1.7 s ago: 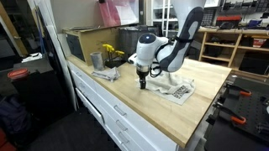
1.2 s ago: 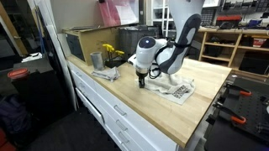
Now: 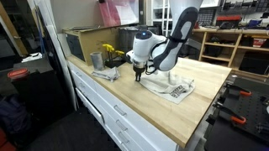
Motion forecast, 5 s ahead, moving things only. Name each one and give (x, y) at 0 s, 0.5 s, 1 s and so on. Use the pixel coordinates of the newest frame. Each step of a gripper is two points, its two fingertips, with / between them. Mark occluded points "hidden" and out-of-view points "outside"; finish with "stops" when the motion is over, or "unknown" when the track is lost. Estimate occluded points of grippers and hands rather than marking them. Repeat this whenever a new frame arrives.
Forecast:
white towel with black print: (168, 86) (165, 85) (163, 85) stops
gripper: (137, 80)/(137, 81) (133, 73)/(133, 73) (136, 68)/(134, 73) (155, 61)/(152, 70) (171, 67)/(168, 75) (178, 75)/(174, 81) (177, 82)/(171, 85) (177, 89)/(172, 91) (173, 90)/(173, 90) (169, 84)/(169, 84) (169, 82)/(170, 84)

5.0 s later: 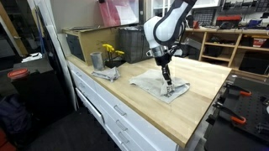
gripper: (169, 82)/(170, 84) (170, 82)/(170, 84) (170, 82)/(170, 82) (166, 79)/(167, 83) (170, 85)/(171, 88) (174, 89)/(174, 89) (169, 88)/(169, 88) (160, 84)/(160, 85) (158, 82)/(159, 84) (157, 70)/(158, 78) (161, 63)/(159, 72)

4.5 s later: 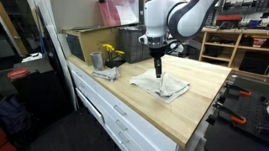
white towel with black print: (161, 85) (161, 85) (161, 85) (161, 85) (161, 85) (161, 85) (161, 85) (161, 84) (159, 80) (156, 77) (156, 76)
gripper: (157, 70)/(158, 77) (161, 63)/(160, 72) (156, 64)/(152, 72) (149, 65)/(144, 71) (149, 68)/(143, 74) (151, 71)/(146, 77) (152, 70)/(148, 75) (152, 70)/(151, 71) (152, 68)/(151, 69) (149, 61)/(146, 63) (156, 56)/(149, 61)

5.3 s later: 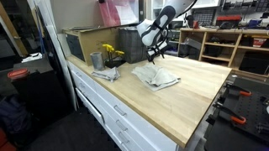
gripper: (163, 58)/(154, 64) (174, 62)/(164, 67) (179, 69)/(169, 72) (181, 76)/(172, 80) (184, 78)/(174, 81) (183, 77)/(173, 79) (184, 74)/(171, 78) (183, 75)/(170, 78) (178, 72)/(165, 74) (174, 79)/(162, 80) (176, 84)/(164, 85)

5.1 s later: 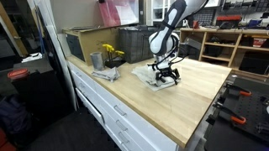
white towel with black print: (156, 76) (156, 76) (156, 76) (156, 74) (155, 71) (154, 70) (152, 70) (149, 69) (148, 70) (148, 71) (148, 72)
gripper: (176, 84)/(165, 85) (172, 85)/(167, 85) (172, 84)/(171, 84) (173, 72)/(172, 72) (171, 60)/(170, 60) (165, 58)/(164, 58) (155, 58)/(154, 58) (148, 56)/(147, 56) (145, 54)/(144, 54) (145, 53)/(143, 53) (143, 49)/(136, 50)

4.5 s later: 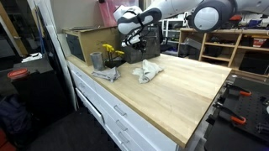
gripper: (145, 52)/(143, 53) (144, 49)/(136, 50) (147, 55)/(137, 58) (150, 64)/(140, 68) (151, 72)/(144, 75) (151, 74)/(149, 74) (148, 67)/(147, 67) (147, 64)/(146, 65) (141, 62)/(141, 63) (141, 58)/(136, 60) (146, 53)/(136, 57)

